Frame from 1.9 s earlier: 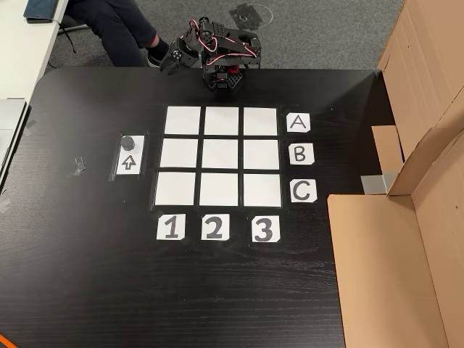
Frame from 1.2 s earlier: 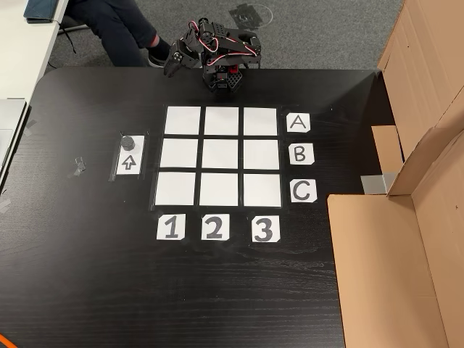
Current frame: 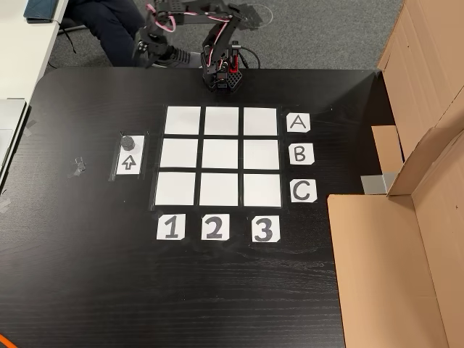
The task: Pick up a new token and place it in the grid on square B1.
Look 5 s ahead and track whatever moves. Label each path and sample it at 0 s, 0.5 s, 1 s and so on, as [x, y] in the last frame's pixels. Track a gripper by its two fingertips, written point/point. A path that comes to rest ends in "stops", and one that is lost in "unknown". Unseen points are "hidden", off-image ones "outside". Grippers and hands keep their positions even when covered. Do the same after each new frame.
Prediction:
gripper: [144, 69]/[140, 69] [142, 90]/[136, 91] [137, 110]/[130, 113] [128, 123]/[120, 126] [129, 131]/[115, 136] [134, 140]/[120, 146] [135, 142]/[122, 149] [136, 143]/[122, 150] [134, 144]/[122, 149] [132, 143]/[123, 147] [131, 143]/[123, 146]

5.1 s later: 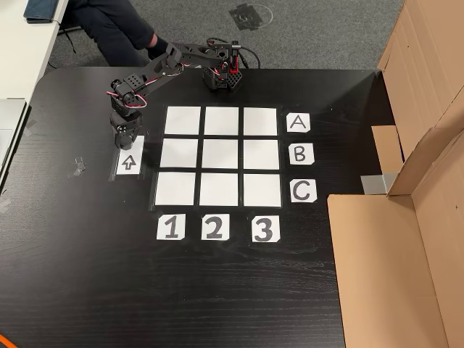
dark round token: [125, 143] [139, 135] [152, 127] [164, 122] [169, 131] [174, 140] [178, 148] stops
gripper: [131, 143]/[123, 146] [128, 131]/[120, 133] [151, 119]/[144, 122] [174, 121]/[168, 126] [177, 130]/[172, 135] [181, 139]/[176, 145] [183, 145]/[178, 151] [183, 146]/[178, 152] [180, 146]/[175, 152] [180, 146]/[172, 156] [181, 145]/[170, 158]

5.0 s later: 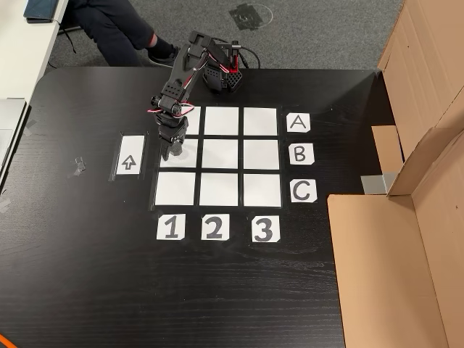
gripper: [181, 145]/[170, 158] [184, 132]/[172, 144] [182, 103]/[169, 111] [160, 71]/[143, 68] [147, 63]/[131, 58] [157, 73]/[147, 72] [159, 73]/[153, 73] stops

